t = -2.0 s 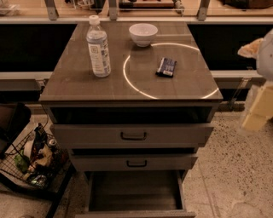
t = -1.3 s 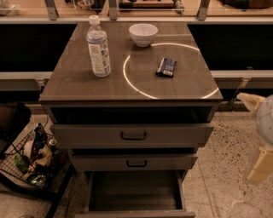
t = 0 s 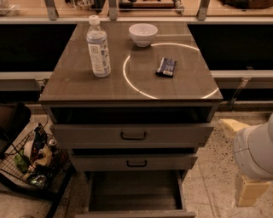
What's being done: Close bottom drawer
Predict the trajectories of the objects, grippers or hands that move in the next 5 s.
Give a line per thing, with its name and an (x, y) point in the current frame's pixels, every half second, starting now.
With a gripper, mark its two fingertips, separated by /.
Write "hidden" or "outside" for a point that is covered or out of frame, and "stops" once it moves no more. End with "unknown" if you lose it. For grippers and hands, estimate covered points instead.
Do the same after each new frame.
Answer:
robot gripper with yellow fingers: (220, 121)/(239, 205) (207, 139)/(225, 215) (197, 161)/(215, 216) (192, 179)/(209, 216) (192, 192)/(206, 216) (192, 201)/(205, 216) (191, 200)/(203, 216) (187, 202)/(198, 216) (179, 207)/(189, 216) (171, 212)/(179, 216) (163, 214)/(170, 216)

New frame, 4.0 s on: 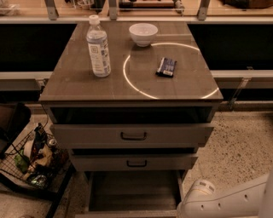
gray drawer with black handle: (136, 197) (136, 197) (136, 197) (136, 197) (136, 197) (136, 197) (136, 197) (136, 193) (135, 190) (135, 187) (135, 184)
robot gripper with yellow fingers: (179, 207)/(189, 216) (171, 212)/(179, 216) (163, 214)/(170, 216) (164, 215)/(170, 216) (163, 215)/(169, 216) (161, 214)/(167, 216) (160, 213)/(165, 216) (154, 209)/(160, 216) (153, 206)/(158, 216) (153, 203)/(157, 216) (153, 197)/(157, 214)

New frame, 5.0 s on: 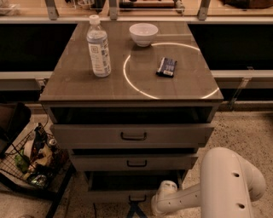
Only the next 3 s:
gray drawer with black handle: (135, 184) (135, 181) (135, 180) (135, 179) (135, 178) (135, 177) (135, 175)
robot gripper with yellow fingers: (153, 197)/(157, 214) (149, 191)/(153, 206) (148, 188)/(150, 203) (147, 187)/(149, 202) (146, 186)/(147, 201) (145, 184)/(147, 197) (145, 181)/(147, 192)

